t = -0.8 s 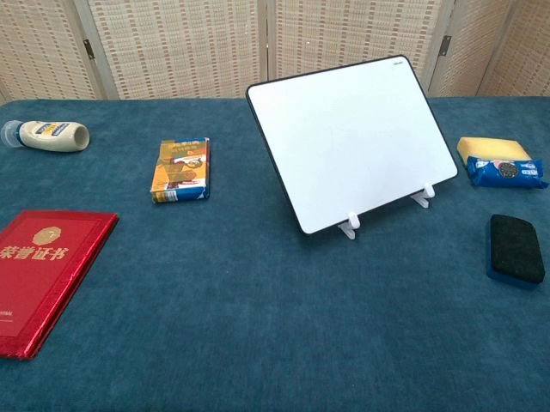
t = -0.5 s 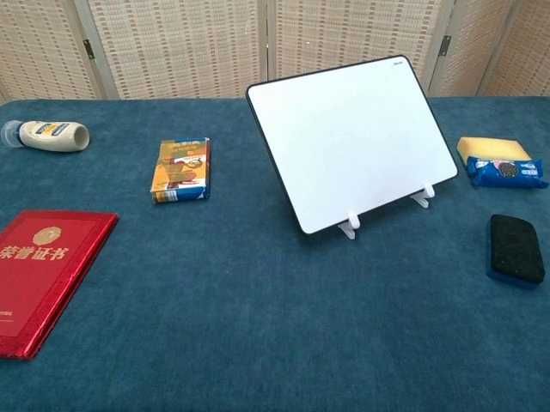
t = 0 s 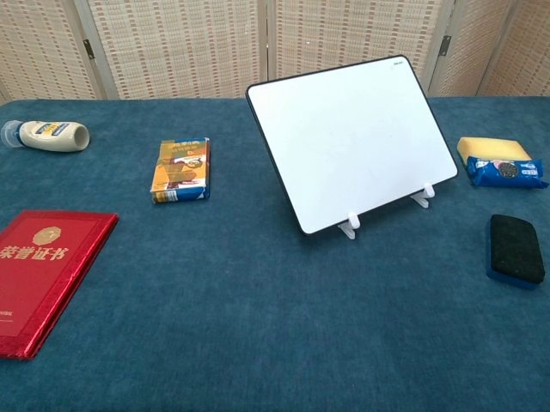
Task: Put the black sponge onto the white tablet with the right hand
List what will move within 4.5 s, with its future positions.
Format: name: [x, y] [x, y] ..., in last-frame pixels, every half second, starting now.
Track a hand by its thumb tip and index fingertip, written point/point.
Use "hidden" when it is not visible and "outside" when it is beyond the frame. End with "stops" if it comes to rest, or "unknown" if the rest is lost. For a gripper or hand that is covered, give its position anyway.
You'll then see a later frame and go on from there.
black sponge with blue base: [516, 251] [516, 251] [516, 251] [518, 251] [513, 237] [448, 182] [389, 148] [373, 140] stops
right robot hand: outside outside [548, 254]/[476, 211] [548, 270]/[485, 234] [540, 255]/[486, 227] [466, 200]/[429, 170] [402, 170]/[374, 137] [383, 164]/[341, 112] [437, 159]/[377, 69] outside

